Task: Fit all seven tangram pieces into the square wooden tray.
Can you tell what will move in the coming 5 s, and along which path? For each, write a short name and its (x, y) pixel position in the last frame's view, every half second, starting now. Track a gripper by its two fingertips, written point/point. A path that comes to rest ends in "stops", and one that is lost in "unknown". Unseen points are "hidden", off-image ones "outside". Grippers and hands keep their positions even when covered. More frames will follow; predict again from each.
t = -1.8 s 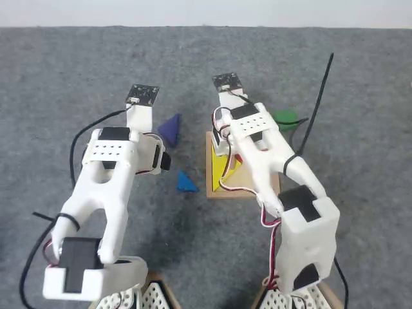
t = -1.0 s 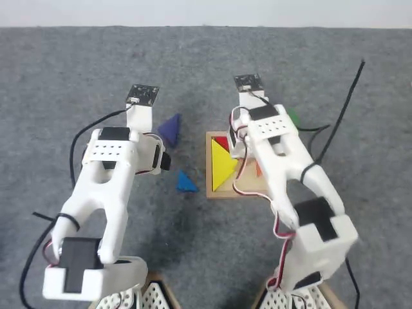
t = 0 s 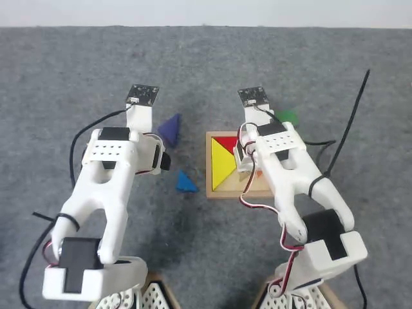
square wooden tray: (243, 165) (243, 165) (243, 165) (242, 162) (241, 158) stops
large yellow triangle: (222, 164) (222, 164) (222, 164) (221, 161) (220, 157) stops
large red triangle: (241, 145) (241, 145) (241, 145) (240, 143) (239, 138) stops
orange parallelogram: (263, 158) hidden hidden hidden hidden (261, 148) stops
small tan triangle: (247, 170) hidden hidden hidden (247, 158) stops
left gripper: (167, 165)/(145, 164) (167, 165)/(145, 164) (167, 165)/(145, 164) (167, 165)/(145, 164) (167, 165)/(145, 164) (167, 165)/(145, 164) (169, 165)/(146, 164) (167, 162)/(144, 161) (164, 158)/(141, 157) (161, 154)/(138, 153) (159, 153)/(136, 152)
right gripper: (248, 168)/(257, 165) (247, 172)/(256, 169) (245, 177)/(254, 173) (241, 172)/(250, 169) (239, 162)/(248, 159) (250, 153)/(259, 151) (274, 162)/(287, 160) (282, 158)/(299, 157) (281, 146)/(299, 144) (279, 133)/(300, 131) (274, 124)/(297, 122)

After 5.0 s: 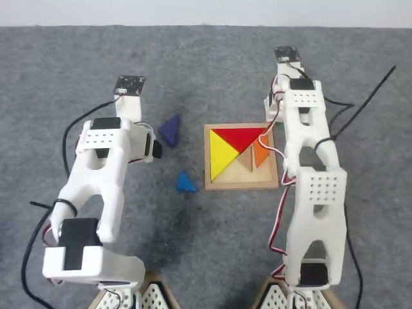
green square: (286, 120) (285, 122) (293, 102) (255, 157) (233, 186) (235, 175) (237, 166) (240, 168) (245, 168) (246, 167) hidden
right gripper: (274, 124)/(297, 122) (275, 123)/(295, 121) (283, 102)/(303, 101) (245, 159)/(264, 152) (224, 188)/(241, 178) (226, 176)/(243, 167) (228, 168)/(245, 159) (229, 169)/(248, 160) (231, 170)/(249, 161) (236, 173)/(251, 166) (242, 177)/(256, 170)

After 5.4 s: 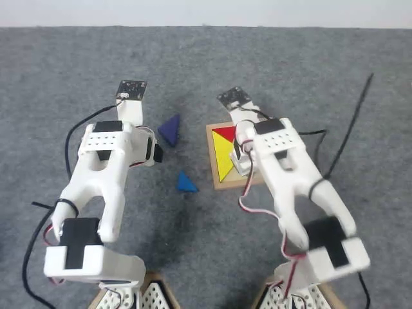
small blue triangle: (186, 183) (186, 183) (186, 183) (186, 183) (186, 183) (186, 183) (186, 183) (186, 184) (170, 169) (154, 155) (150, 162)
left gripper: (160, 156)/(137, 156) (170, 145)/(147, 142) (180, 134)/(156, 129) (180, 126)/(156, 123) (175, 144)/(153, 136) (186, 178)/(161, 169) (198, 192)/(168, 188) (196, 188)/(175, 185) (180, 171)/(163, 164) (163, 155)/(148, 146) (160, 162)/(144, 153)
right gripper: (245, 172)/(259, 165) (260, 186)/(274, 181) (275, 199)/(289, 196) (310, 201)/(325, 203) (317, 211)/(332, 213) (316, 213)/(331, 215) stops

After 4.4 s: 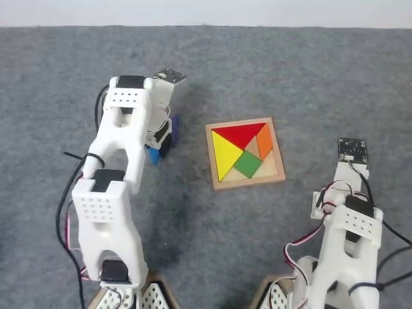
small blue triangle: (154, 153) (151, 161) (150, 166) (157, 163) (165, 159) (202, 161) hidden (230, 174) stops
left gripper: (164, 154)/(149, 145) (160, 161)/(145, 152) (159, 166)/(143, 157) (167, 163)/(151, 153) (174, 159)/(160, 150) (218, 167)/(208, 154) (232, 174)/(228, 160) (233, 179)/(231, 165) (230, 177)/(227, 162) (229, 176)/(227, 161) (223, 167)/(219, 154)

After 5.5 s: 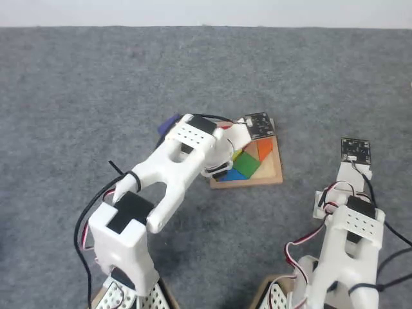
square wooden tray: (243, 154) (235, 158) (231, 160) stops
large yellow triangle: (223, 153) (217, 151) stops
orange parallelogram: (265, 144) (258, 156) (256, 160) stops
small tan triangle: (252, 149) (245, 158) (241, 161) stops
green square: (247, 165) (233, 169) (227, 171) stops
small blue triangle: (232, 175) (215, 174) (209, 173) stops
left gripper: (219, 177)/(214, 164) (202, 172)/(196, 159) (187, 154)/(176, 144) (174, 127)/(154, 122) (172, 124)/(149, 120) (176, 135)/(154, 129) (176, 134)/(154, 128) (174, 129)/(154, 122) (172, 125)/(154, 116) (173, 124)/(156, 114) (176, 125)/(160, 115)

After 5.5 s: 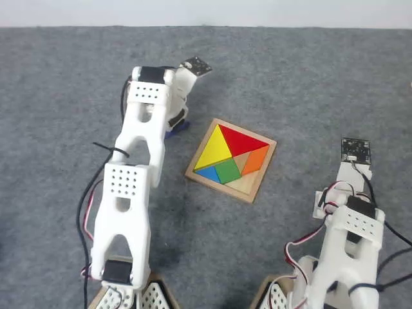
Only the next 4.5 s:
purple triangle: (169, 127) (169, 127) (167, 136) (164, 148) (160, 160) (157, 171) (158, 173) (161, 168) (163, 162) (164, 159)
left gripper: (180, 126)/(163, 115) (173, 109)/(153, 104) (171, 125)/(153, 118) (168, 144)/(152, 133) (164, 163)/(151, 148) (161, 180)/(151, 161) (158, 185)/(152, 162) (158, 177)/(152, 156) (158, 169)/(152, 150) (158, 164)/(153, 146)

